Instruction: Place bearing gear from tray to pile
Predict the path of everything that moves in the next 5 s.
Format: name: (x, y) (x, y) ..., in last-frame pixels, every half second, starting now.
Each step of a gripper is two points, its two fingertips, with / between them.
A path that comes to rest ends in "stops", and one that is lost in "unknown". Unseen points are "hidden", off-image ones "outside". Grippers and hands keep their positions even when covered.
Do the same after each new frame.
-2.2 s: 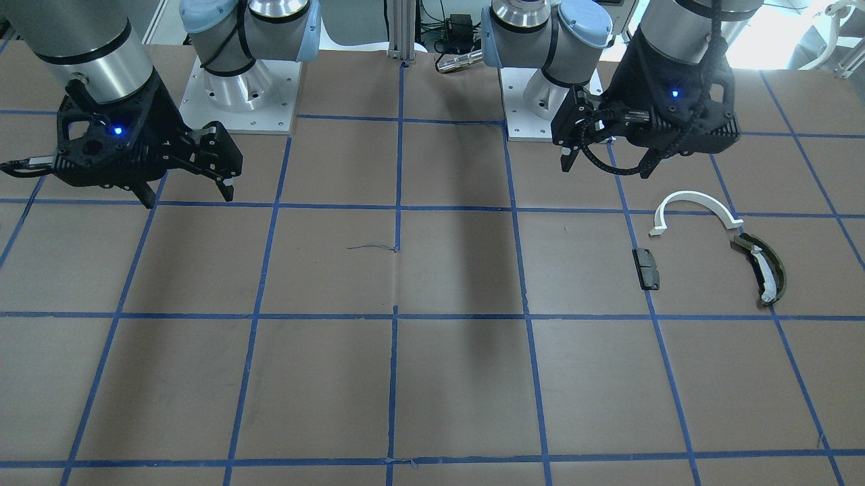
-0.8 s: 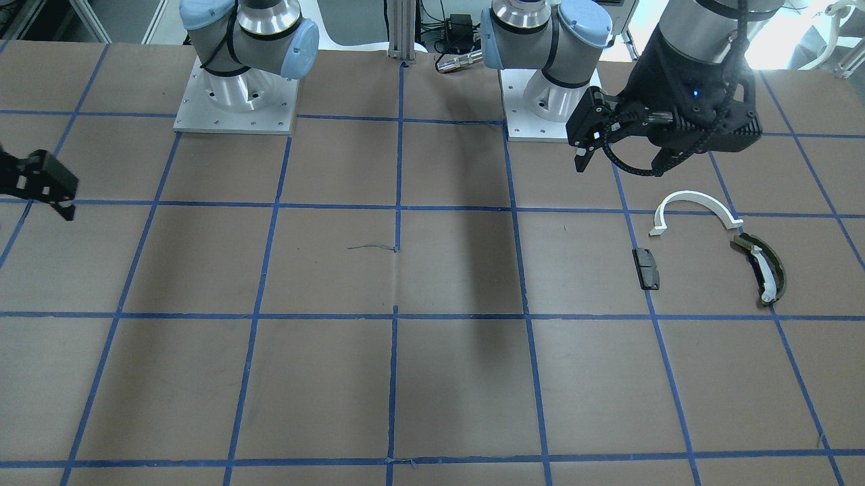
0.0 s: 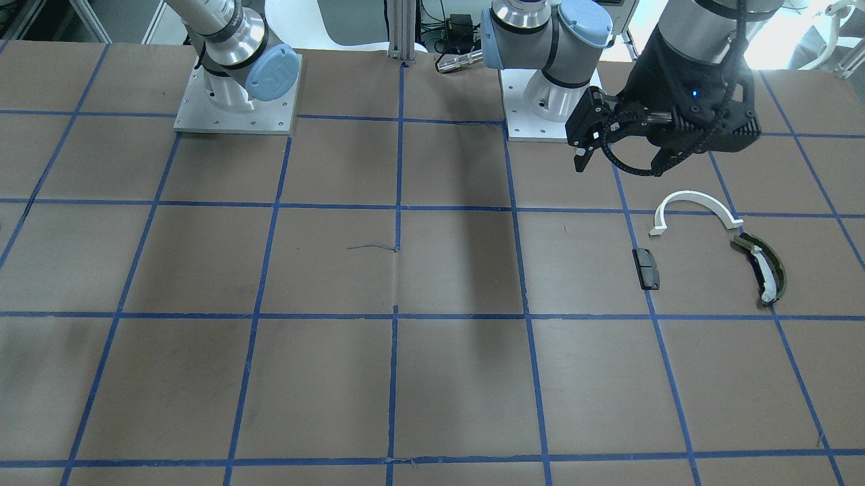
robot's right gripper: outside outside outside outside outside outside outside (159, 356)/(144, 368) (328, 347)/(315, 354) (412, 320)/(399, 324) (399, 320)/(361, 331)

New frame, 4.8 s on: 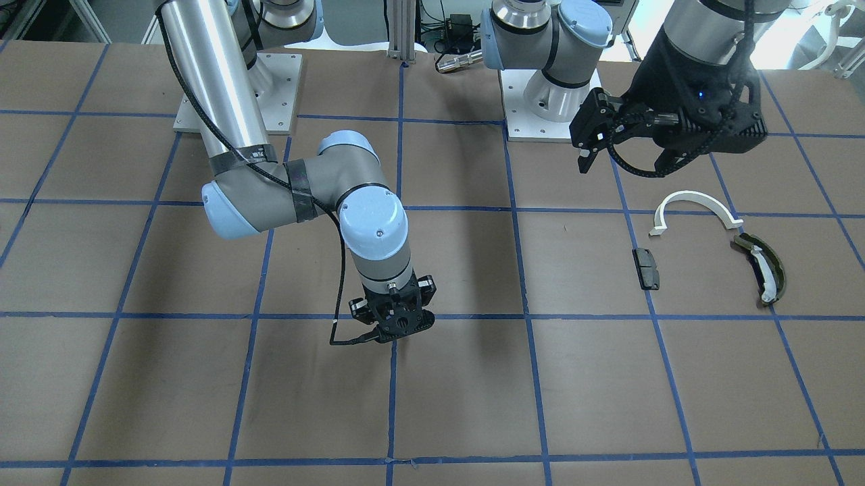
robot's left gripper: (654, 173)/(584, 169) (655, 173)/(585, 169) (654, 173)/(584, 169) (624, 211)/(556, 210) (491, 276)/(431, 278) (443, 305)/(391, 307) (430, 313)/(383, 314) (422, 314)/(387, 315) (414, 317)/(393, 317) (416, 319)/(403, 319) (500, 312)/(487, 312)
robot's right gripper: (409, 315)/(387, 322) (337, 334)/(282, 346) (140, 333)/(73, 353) outside outside outside outside outside outside outside (134, 301)/(118, 306)

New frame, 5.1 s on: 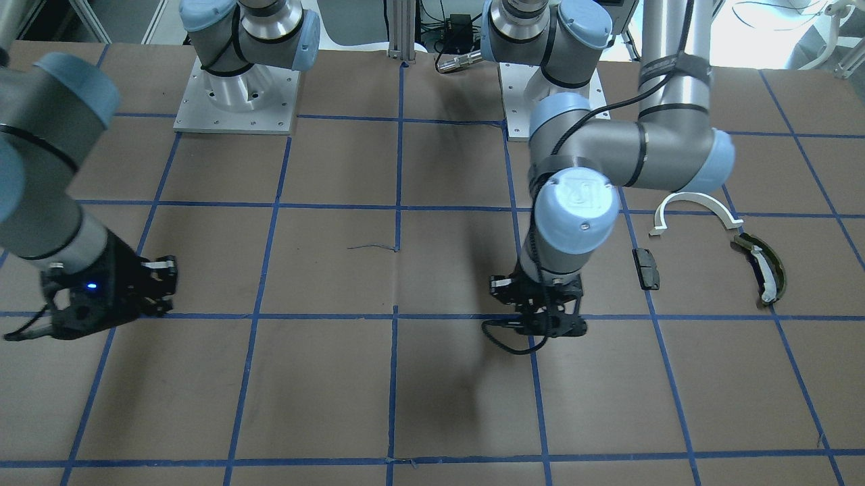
robot's left gripper: (525, 308)/(511, 308) (647, 283)/(634, 281) (718, 258)/(706, 255) (703, 253)/(692, 251) (708, 264)/(686, 260) (668, 294)/(627, 289) (539, 310)/(495, 312) (449, 311)/(408, 314) (422, 302)/(383, 304) (412, 304)/(388, 305) (406, 306)/(394, 306)
robot's right gripper: (166, 306)/(150, 311) (349, 318)/(335, 321) (405, 298)/(392, 300) (405, 302)/(363, 305) (331, 257)/(269, 258) (247, 200)/(176, 200) (238, 198)/(167, 198) (237, 199)/(166, 199) (238, 198)/(166, 198) (236, 197)/(163, 197) (243, 197)/(172, 196)

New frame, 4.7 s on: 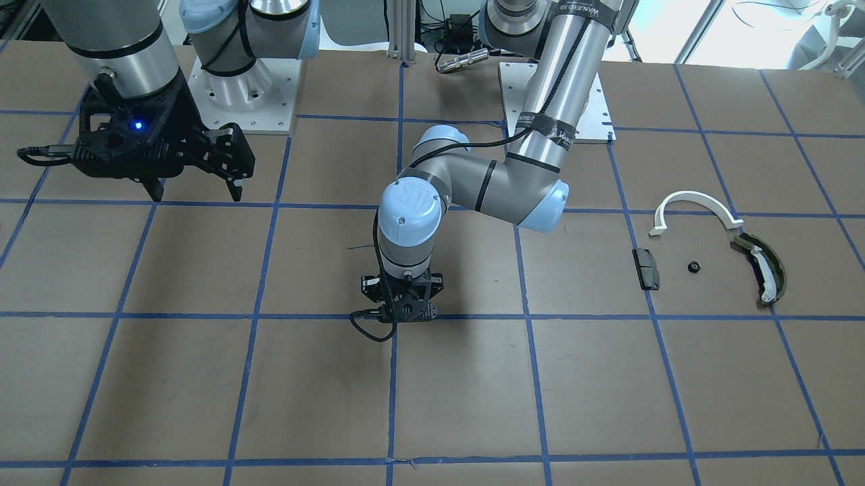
robot's left gripper: (410, 305)/(389, 306) (407, 306)/(395, 306) (469, 302)/(456, 302) (616, 289)/(603, 287) (693, 265)/(682, 263) (719, 260)/(708, 257) (718, 261)/(707, 259) (714, 266)/(704, 263) (716, 267)/(705, 264) (730, 273)/(705, 267) (697, 289)/(660, 283)

